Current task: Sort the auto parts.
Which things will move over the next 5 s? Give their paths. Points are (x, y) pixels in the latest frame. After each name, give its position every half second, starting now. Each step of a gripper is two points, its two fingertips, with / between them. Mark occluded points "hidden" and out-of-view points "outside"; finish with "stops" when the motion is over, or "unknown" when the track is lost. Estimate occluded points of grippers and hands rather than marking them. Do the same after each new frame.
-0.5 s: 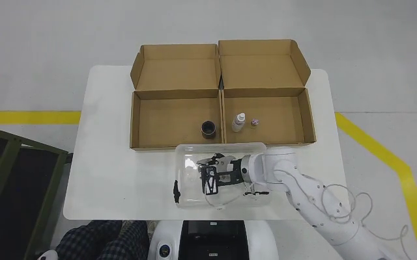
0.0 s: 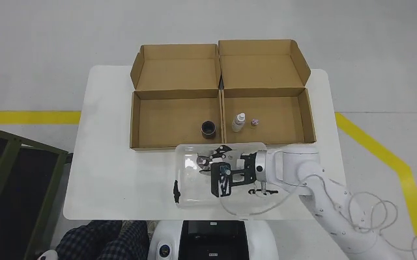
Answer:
silver metal flanged bushing: (204, 162) (217, 152) (231, 142) (234, 138) (223, 138) (205, 133) hidden hidden hidden hidden hidden
robot's right gripper: (200, 170)/(200, 155) (209, 160)/(210, 144) (224, 149)/(228, 132) (229, 144)/(233, 127) (216, 148)/(218, 132) (199, 139)/(201, 125) (184, 138)/(186, 125) (180, 138)/(181, 126) (180, 133)/(182, 121) (183, 133)/(185, 121) (182, 133)/(185, 116)

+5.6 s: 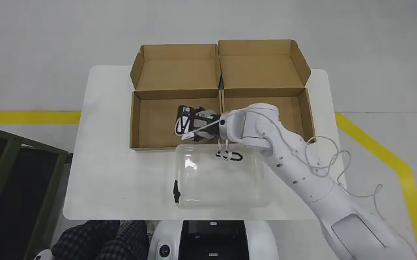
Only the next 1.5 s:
robot's right gripper: (178, 135)/(182, 112) (213, 144)/(231, 101) (256, 142)/(284, 105) (295, 152)/(329, 124)

